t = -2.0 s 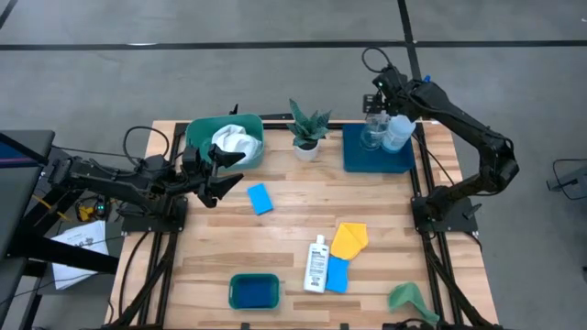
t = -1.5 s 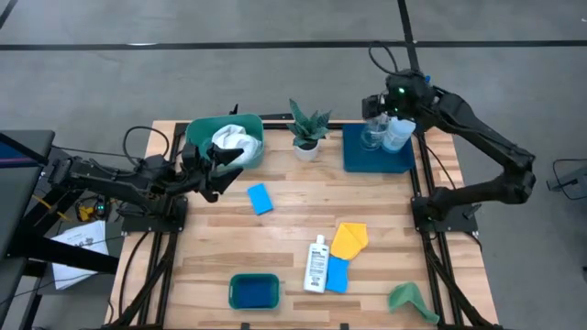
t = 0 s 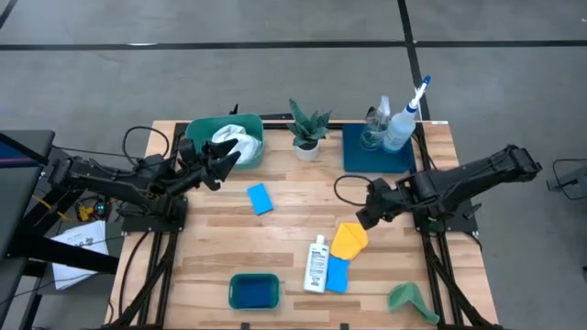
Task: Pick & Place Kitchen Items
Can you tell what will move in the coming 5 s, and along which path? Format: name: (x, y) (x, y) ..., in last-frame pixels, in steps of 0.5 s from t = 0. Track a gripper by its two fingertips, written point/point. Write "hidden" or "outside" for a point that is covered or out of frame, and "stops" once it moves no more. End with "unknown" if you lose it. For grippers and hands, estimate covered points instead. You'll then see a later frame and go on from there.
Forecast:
green cloth: (411, 300) (411, 300) (411, 300) (411, 300) (411, 300) (412, 301) hidden (365, 218) (349, 210) (322, 197) (305, 188)
robot's left gripper: (238, 140)/(241, 152) (238, 140)/(241, 152) (239, 140)/(241, 152) (241, 142)/(242, 156) (242, 144)/(242, 158) (242, 144)/(242, 158) (242, 144)/(242, 157) (245, 145)/(245, 156) (259, 163)/(260, 174) (272, 171)/(274, 181) (293, 172)/(296, 181)
robot's right gripper: (362, 220)/(376, 214) (377, 240)/(392, 234) (396, 282)/(412, 277) (401, 305)/(418, 298) (402, 310)/(418, 302) (407, 309)/(412, 307) (405, 290)/(405, 290) (384, 245)/(384, 245) (336, 202)/(336, 202) (316, 188)/(316, 188) (309, 185)/(309, 185)

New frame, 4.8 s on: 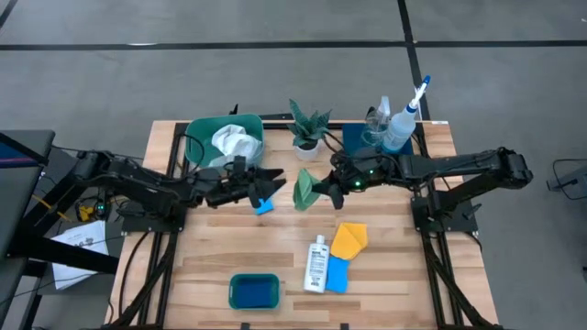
green cloth: (305, 189) (305, 187) (305, 185) (305, 182) (305, 182) (305, 182) (305, 182) (295, 185) (279, 182) (255, 169) (238, 150)
robot's left gripper: (283, 171)/(286, 180) (302, 175)/(305, 184) (305, 180)/(306, 189) (305, 180)/(306, 188) (305, 183)/(305, 186) (305, 185)/(305, 186) (305, 185)/(305, 185) (303, 189)/(303, 189) (279, 186)/(279, 186) (254, 172)/(254, 172) (239, 155)/(239, 155)
robot's right gripper: (309, 188)/(309, 188) (308, 181)/(308, 181) (307, 180)/(307, 180) (306, 178)/(306, 178) (306, 176)/(306, 176) (306, 177)/(306, 176) (305, 179)/(306, 171) (314, 174)/(317, 164) (341, 173)/(348, 162) (357, 191)/(364, 182) (360, 198)/(368, 190)

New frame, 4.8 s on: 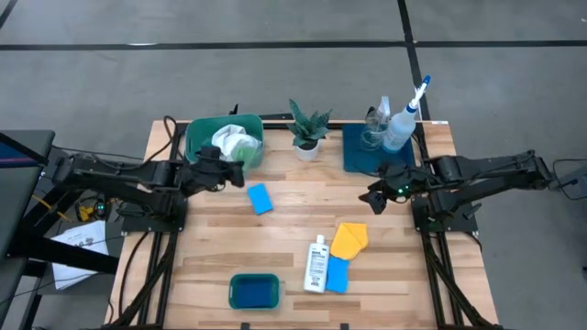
green cloth: (244, 157) (228, 144) (216, 142) (211, 146) (207, 148) stops
robot's left gripper: (244, 162)/(244, 162) (233, 144)/(233, 144) (216, 141)/(216, 141) (211, 147)/(211, 147) (206, 142)/(206, 142) (202, 140)/(205, 140) (205, 131)/(213, 129) (212, 158)/(213, 158) (201, 172)/(201, 172) (197, 168)/(197, 168) (193, 164)/(193, 164)
robot's right gripper: (359, 198)/(367, 189) (359, 197)/(367, 188) (357, 193)/(365, 186) (356, 191)/(365, 184) (355, 186)/(364, 180) stops

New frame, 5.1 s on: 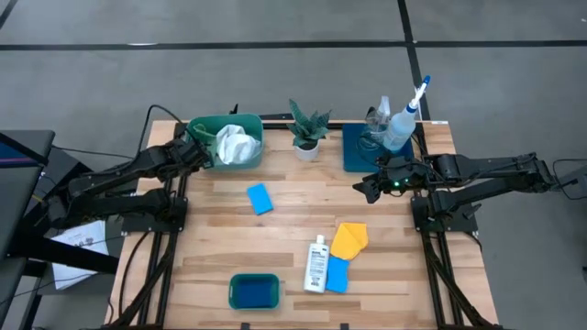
robot's left gripper: (193, 164)/(193, 164) (192, 161)/(192, 161) (195, 163)/(195, 163) (220, 178)/(220, 178) (236, 194)/(236, 194) (249, 203)/(249, 203) (249, 201)/(249, 201) (245, 206)/(245, 206) (247, 199)/(247, 199) (244, 198)/(243, 200) (240, 192)/(237, 200)
robot's right gripper: (353, 186)/(362, 180) (353, 186)/(362, 180) (353, 186)/(362, 180) (352, 186)/(360, 179) (351, 186)/(360, 179) (352, 188)/(360, 181) (356, 193)/(366, 188) (341, 198)/(353, 199) (332, 234)/(346, 239) (318, 261)/(333, 264) (317, 276)/(332, 273)

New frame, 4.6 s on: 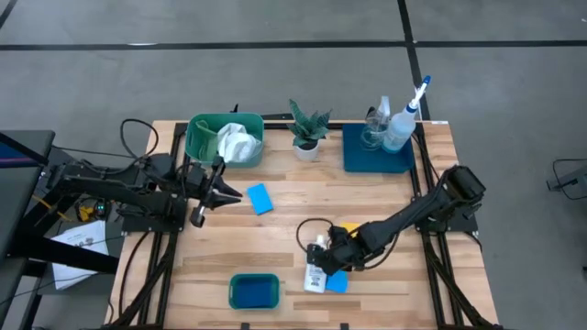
robot's left gripper: (243, 197)/(242, 200) (241, 189)/(239, 197) (242, 174)/(242, 181) stops
robot's right gripper: (315, 265)/(330, 267) (321, 279)/(335, 275) (339, 279)/(354, 277) (343, 274)/(358, 273) (343, 252)/(359, 252) (342, 239)/(358, 239) (345, 242)/(361, 241) (347, 246)/(362, 244) (345, 240)/(360, 238) (340, 229)/(355, 228) (340, 232)/(354, 228)

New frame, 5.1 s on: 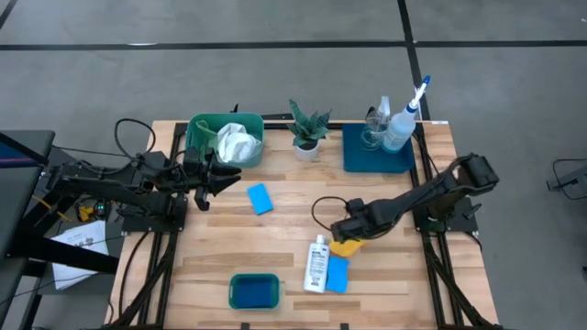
yellow cloth: (347, 239) (348, 239) (347, 240) (346, 239) (325, 227) (305, 207) (286, 189) (267, 191) (256, 196) (254, 201) (252, 201)
robot's left gripper: (242, 171)/(241, 177) (243, 171)/(242, 177) (248, 174)/(248, 179) (248, 173)/(248, 179) (248, 176)/(248, 182) (251, 181)/(250, 188) (264, 189)/(260, 203) (267, 185)/(265, 201) (263, 182)/(262, 198) (260, 185)/(257, 201) (261, 189)/(258, 206)
robot's right gripper: (343, 231)/(357, 228) (347, 234)/(361, 230) (345, 237)/(358, 233) (348, 236)/(351, 235) (329, 230)/(329, 230) (308, 206)/(308, 206) (292, 184)/(292, 184) (264, 188)/(264, 188) (259, 189)/(259, 189) (257, 194)/(257, 194) (254, 190)/(254, 190)

